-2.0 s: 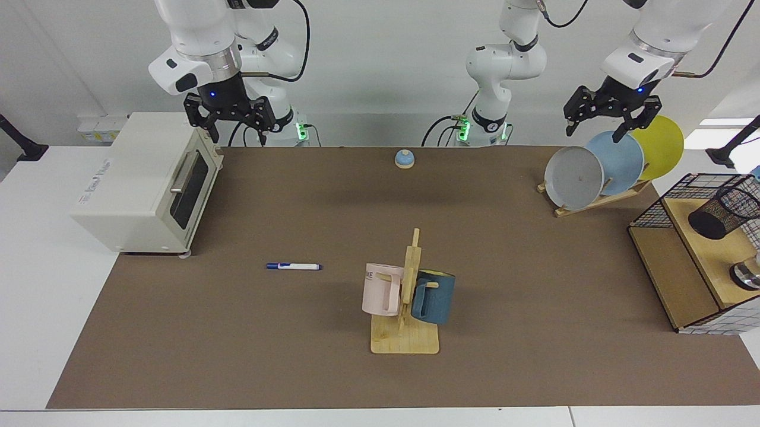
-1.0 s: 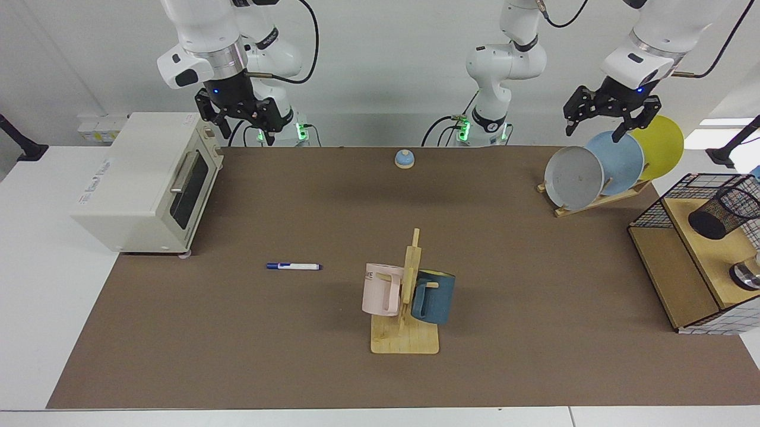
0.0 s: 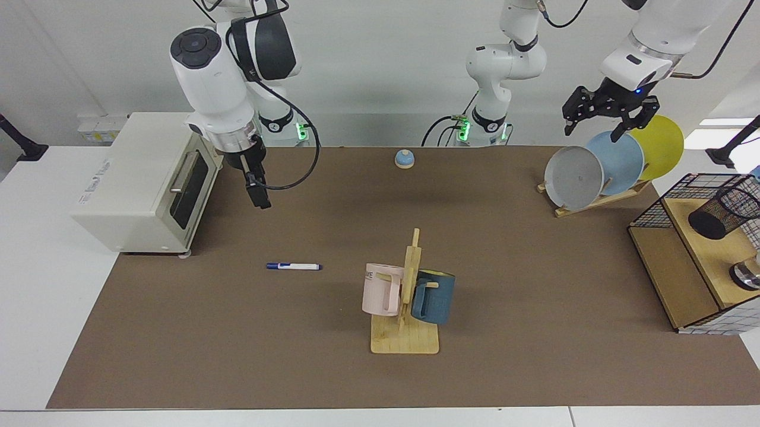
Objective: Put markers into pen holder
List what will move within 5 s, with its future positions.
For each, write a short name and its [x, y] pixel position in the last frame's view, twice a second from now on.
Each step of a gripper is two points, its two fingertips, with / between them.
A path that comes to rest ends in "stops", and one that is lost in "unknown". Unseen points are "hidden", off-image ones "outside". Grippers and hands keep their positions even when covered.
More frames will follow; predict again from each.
blue and white marker: [293, 266] [293, 266] [293, 266] [293, 266] [293, 266] [294, 266] [294, 267] [290, 259] [287, 238] [310, 157] [370, 138]
robot's left gripper: [567, 134]/[611, 139] [569, 134]/[612, 139] [566, 132]/[609, 138] [564, 129]/[607, 135] [560, 127]/[602, 133] [559, 126]/[601, 133] [559, 125]/[601, 132] [560, 125]/[602, 131] [559, 123]/[600, 129] [544, 121]/[586, 129] [492, 112]/[527, 131]
robot's right gripper: [267, 183]/[271, 214] [286, 209]/[289, 239] [290, 238]/[292, 268] [294, 250]/[295, 277] [285, 254]/[284, 282] [289, 257]/[289, 281] [289, 267]/[289, 272] [284, 260]/[284, 265] [280, 209]/[280, 214] [308, 151]/[309, 156] [371, 137]/[371, 142]

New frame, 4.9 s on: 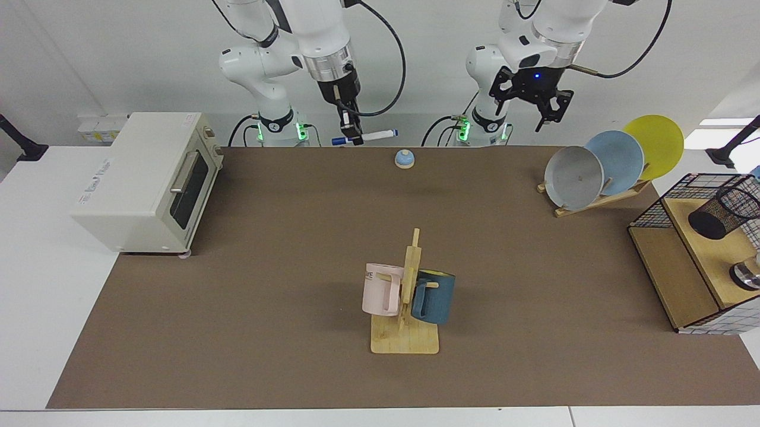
blue and white marker: [365, 138] [397, 141] [401, 143] [401, 144] [401, 144] [401, 145] [398, 147] [398, 149] [407, 155] [445, 162] [514, 169]
robot's left gripper: [497, 114]/[534, 129] [474, 116]/[495, 142] [437, 120]/[449, 143] [422, 132]/[431, 154] [415, 137]/[424, 157] [414, 142]/[420, 156] [411, 146]/[413, 151] [411, 146]/[413, 151] [417, 150]/[420, 155] [462, 157]/[467, 162] [521, 155]/[527, 160]
robot's right gripper: [362, 138]/[362, 143] [392, 143]/[392, 148] [396, 145]/[397, 149] [396, 145]/[397, 149] [397, 145]/[397, 149] [395, 146]/[396, 150] [393, 148]/[393, 153] [393, 148]/[393, 153] [354, 140]/[366, 161] [299, 153]/[330, 165] [257, 168]/[298, 168]

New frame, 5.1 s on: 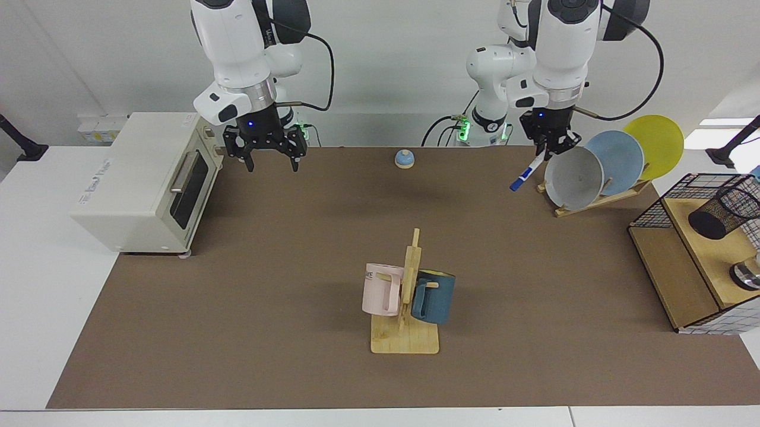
blue and white marker: [530, 170] [577, 163] [639, 141] [698, 126] [743, 128] [759, 135] hidden [759, 176] [759, 188] [759, 199] [759, 204]
robot's left gripper: [537, 155]/[544, 159] [586, 144]/[594, 147] [651, 118]/[660, 120] [723, 95]/[733, 98] outside outside outside outside outside outside outside
robot's right gripper: [254, 169]/[295, 169] [238, 165]/[281, 163] [234, 154]/[277, 154] [236, 147]/[277, 150] [240, 146]/[280, 150] [241, 151]/[282, 154] stops

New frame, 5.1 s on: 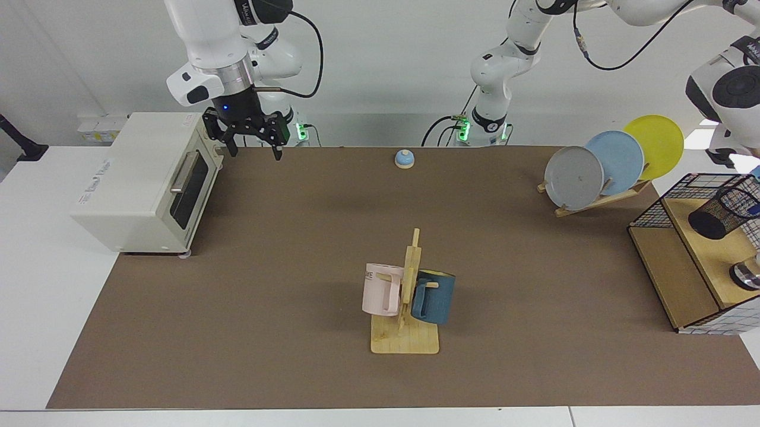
blue and white marker: [759, 205] [759, 208] [755, 209] [749, 208] [742, 208] stops
robot's left gripper: outside outside outside outside [759, 198]/outside [759, 194]/outside [759, 184]/outside [745, 162]/outside [662, 127]/[697, 139] [589, 126]/[635, 138] [568, 127]/[612, 135]

